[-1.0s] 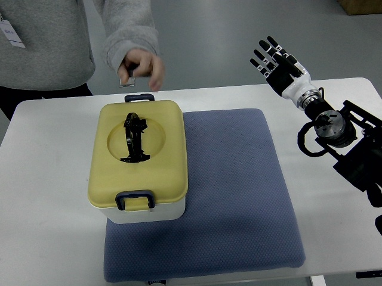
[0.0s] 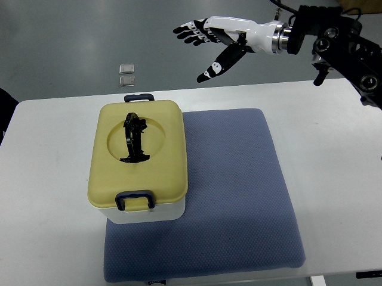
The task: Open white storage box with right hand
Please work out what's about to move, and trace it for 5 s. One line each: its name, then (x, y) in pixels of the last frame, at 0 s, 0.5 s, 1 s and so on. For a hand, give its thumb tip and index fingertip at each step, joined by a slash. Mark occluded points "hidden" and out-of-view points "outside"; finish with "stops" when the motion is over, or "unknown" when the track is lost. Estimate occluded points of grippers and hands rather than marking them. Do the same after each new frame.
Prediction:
yellow lid with black handle: (138, 152) (138, 152) (138, 152) (138, 152) (138, 152) (132, 145) (125, 137) (150, 110) (284, 120) (242, 150) (243, 156)
white and black robot hand: (198, 80)/(174, 31) (150, 128)/(94, 85) (148, 136)/(97, 96) (142, 144)/(93, 104) (141, 144)/(90, 102) (137, 129)/(101, 103) (133, 114)/(112, 104) (173, 76)/(157, 72) (283, 98)/(269, 97) (257, 133)/(244, 130) (255, 110)/(248, 95)

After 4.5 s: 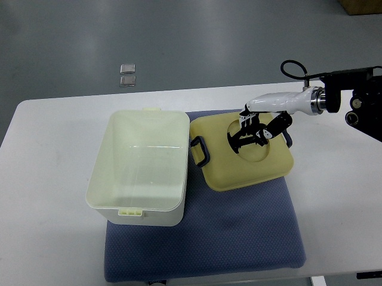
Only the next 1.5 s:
yellow lid with black handle: (242, 150) (243, 156) (244, 162) (245, 167)
white and black robot hand: (257, 133)/(244, 130) (255, 110)/(248, 95) (253, 86)/(251, 60) (251, 63)/(254, 25)

